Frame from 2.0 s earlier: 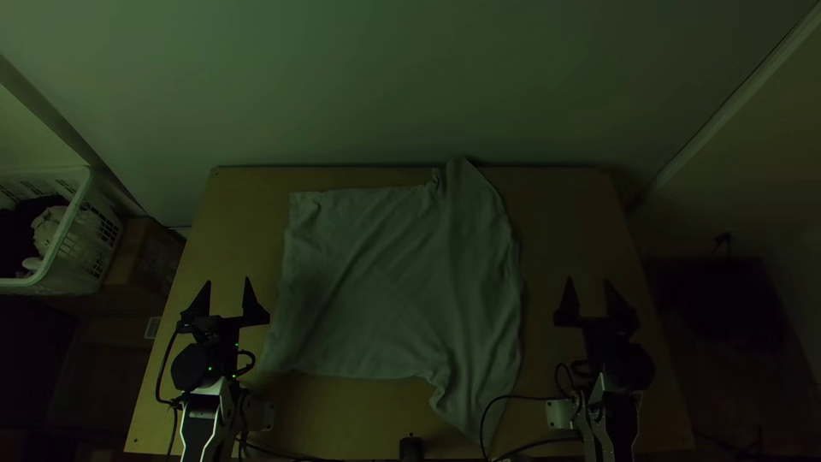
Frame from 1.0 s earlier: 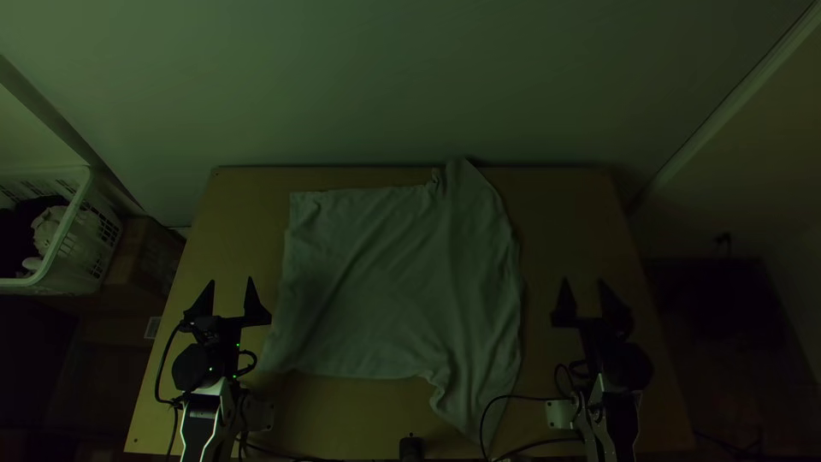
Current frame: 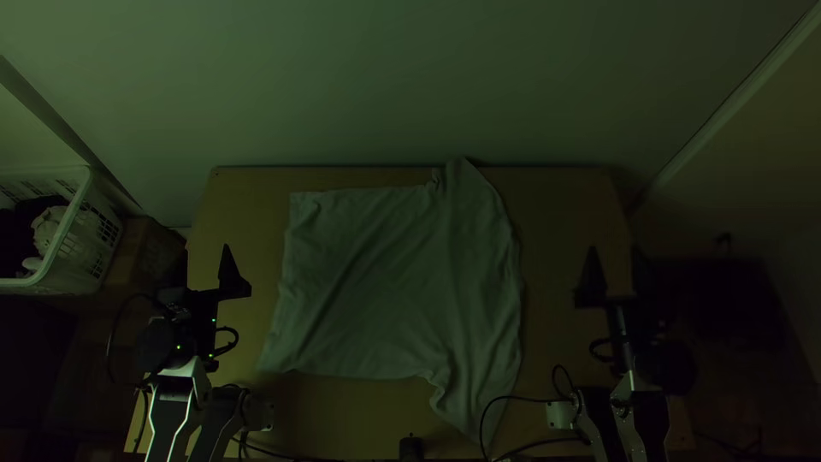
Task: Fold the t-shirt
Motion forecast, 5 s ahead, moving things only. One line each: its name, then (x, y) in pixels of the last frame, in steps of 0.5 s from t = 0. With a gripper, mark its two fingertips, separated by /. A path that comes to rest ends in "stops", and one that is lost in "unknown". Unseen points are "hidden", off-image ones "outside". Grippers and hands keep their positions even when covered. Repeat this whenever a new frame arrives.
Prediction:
robot's left gripper: (188, 247)/(235, 241) (186, 187)/(234, 183) (217, 169)/(259, 166) (243, 178)/(277, 172) (262, 190)/(293, 184) (269, 192)/(299, 186) (272, 197)/(301, 194) (278, 196)/(307, 194) (279, 191)/(309, 189) (277, 185)/(307, 183) (276, 185)/(307, 183)
robot's right gripper: (588, 244)/(632, 243) (586, 175)/(631, 175) (543, 147)/(583, 148) (516, 150)/(549, 156) (498, 161)/(528, 170) (495, 161)/(524, 170) (490, 167)/(519, 175) (487, 179)/(516, 187) (483, 182)/(511, 189) (481, 181)/(508, 189) (472, 185)/(499, 191)

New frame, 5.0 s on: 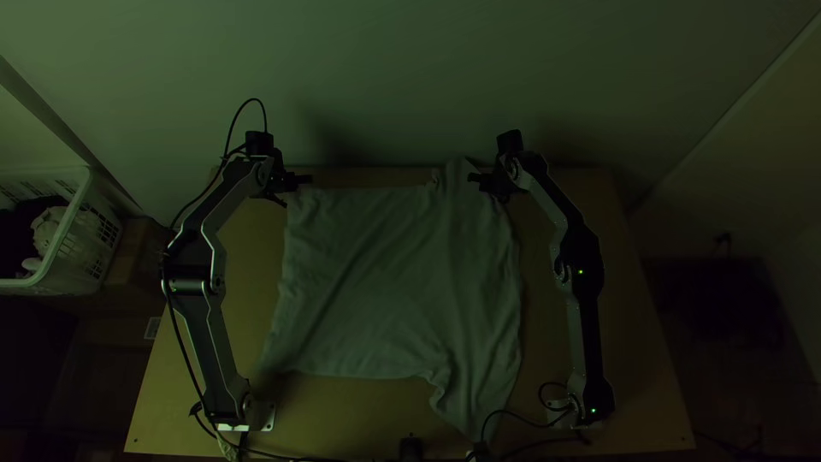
light grey t-shirt: (403, 287) (403, 288) (403, 290) (403, 294) (403, 300) (403, 305) stops
robot's left gripper: (276, 185)/(307, 183) (271, 191)/(301, 188) (265, 191)/(296, 188) (264, 202)/(295, 199) (264, 217)/(295, 215) (258, 234)/(290, 232) (254, 245)/(286, 244) (257, 249)/(289, 248) (259, 250)/(291, 249) (251, 267)/(285, 267) (241, 326)/(276, 331)
robot's right gripper: (472, 185)/(499, 191) (487, 185)/(514, 191) (489, 183)/(517, 189) (489, 196)/(518, 201) (491, 215)/(523, 219) (492, 238)/(524, 241) (489, 259)/(521, 259) (489, 267)/(521, 268) (500, 268)/(534, 269) (512, 284)/(549, 285) (519, 315)/(557, 314)

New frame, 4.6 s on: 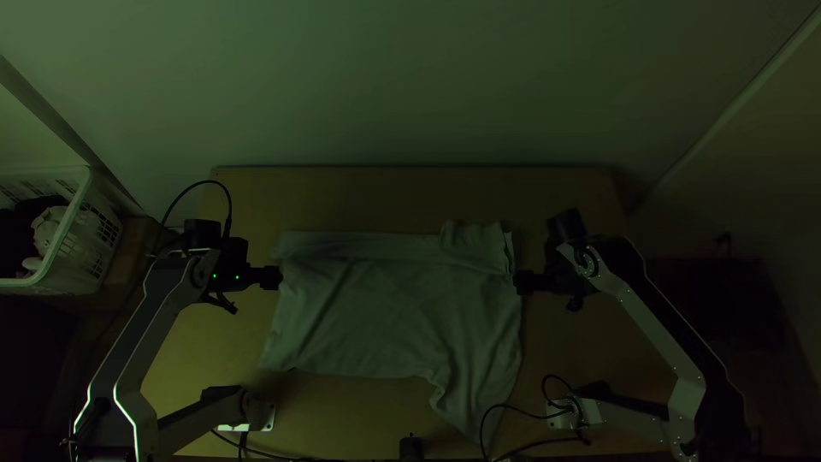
light grey t-shirt: (403, 309) (403, 309) (403, 309) (403, 309) (403, 309) (404, 309) (404, 309) (404, 309) (406, 307) (408, 302) (408, 290)
robot's left gripper: (250, 276)/(284, 277) (240, 334)/(275, 340) (234, 355)/(269, 364) (235, 363)/(267, 376) (246, 359)/(276, 374) (262, 350)/(291, 363) (260, 348)/(289, 360) (259, 340)/(288, 352) (272, 341)/(272, 341) (267, 331)/(267, 331) (266, 301)/(266, 301)
robot's right gripper: (516, 288)/(553, 288) (519, 323)/(557, 323) (518, 347)/(556, 346) (519, 355)/(557, 354) (517, 358)/(555, 357) (507, 372)/(544, 368) (496, 377)/(531, 371) (492, 381)/(526, 373) (496, 372)/(531, 366) (508, 350)/(544, 347) (509, 323)/(544, 321)

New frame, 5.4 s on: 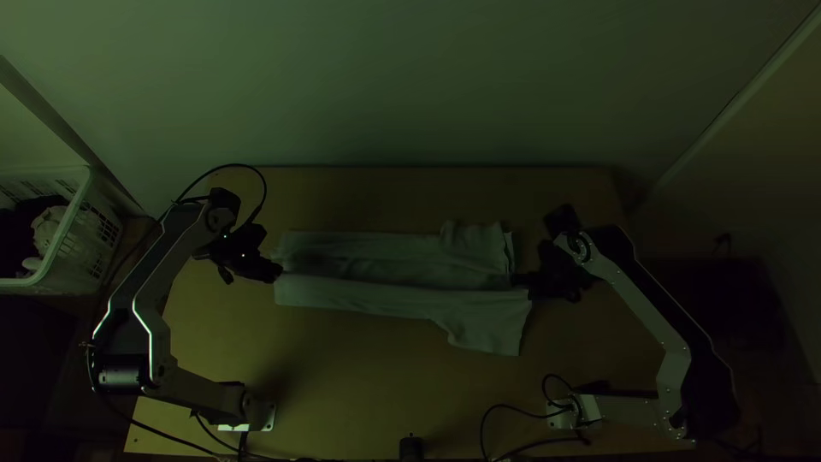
light grey t-shirt: (407, 278) (403, 271) (400, 265) stops
robot's left gripper: (269, 281)/(269, 281) (273, 262)/(273, 262) (276, 248)/(276, 248) (258, 244)/(287, 245) (266, 237)/(292, 233) (251, 232)/(274, 223) (245, 246)/(262, 234) (253, 253)/(266, 240) (267, 258)/(280, 247) (296, 257)/(310, 249) (315, 253)/(330, 245)
robot's right gripper: (510, 297)/(546, 298) (508, 267)/(543, 270) (503, 242)/(536, 246) (499, 231)/(530, 236) (503, 228)/(535, 232) (518, 214)/(553, 219) (538, 187)/(576, 195) (564, 177)/(604, 188) (572, 184)/(613, 196) (576, 184)/(617, 196) (580, 185)/(621, 198)

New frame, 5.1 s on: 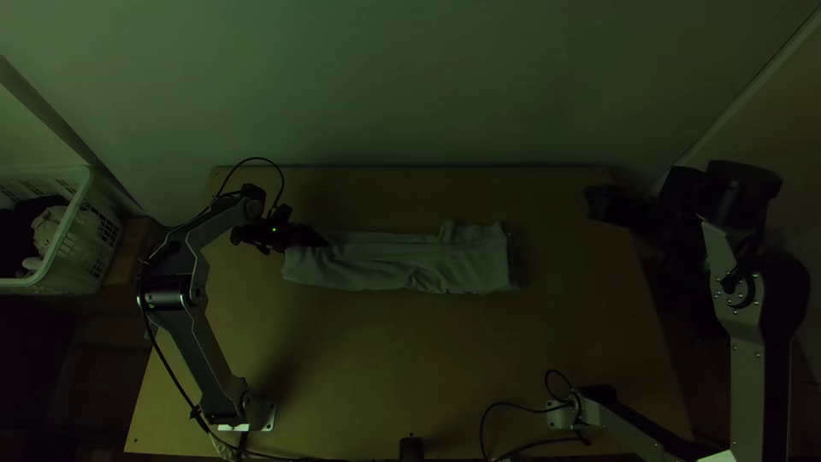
light grey t-shirt: (399, 259) (373, 258) (346, 257) (313, 258) (322, 256) (344, 254) (363, 255) (377, 258) (381, 260) stops
robot's left gripper: (315, 254)/(332, 246) (292, 255)/(312, 246) (248, 247)/(272, 239) (215, 254)/(242, 244) (238, 240)/(269, 236) (287, 219)/(320, 220) (335, 221)/(368, 227) (370, 234)/(402, 245) (408, 246)/(439, 261) (410, 225)/(443, 239) (306, 151)/(346, 155)
robot's right gripper: (580, 185)/(621, 198) (575, 186)/(616, 197) (565, 188)/(605, 196) (565, 189)/(605, 196) (570, 190)/(611, 197) (574, 199)/(615, 206) (579, 209)/(620, 216) (577, 218)/(617, 226) (572, 228)/(611, 237) (569, 220)/(607, 228) (590, 180)/(634, 183)

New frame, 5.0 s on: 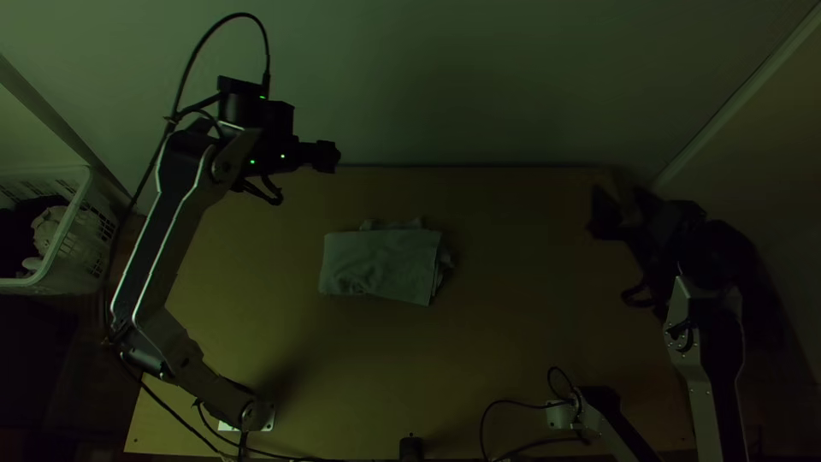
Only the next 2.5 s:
robot's left gripper: (306, 151)/(346, 155) (187, 169)/(232, 167) (143, 231)/(192, 222) (158, 257)/(205, 248) (191, 277)/(233, 271) (199, 284)/(239, 278)
robot's right gripper: (590, 180)/(634, 183) (646, 184)/(700, 186) (637, 243)/(693, 241) (606, 262)/(656, 259) (567, 272)/(607, 271) (570, 276)/(609, 279)

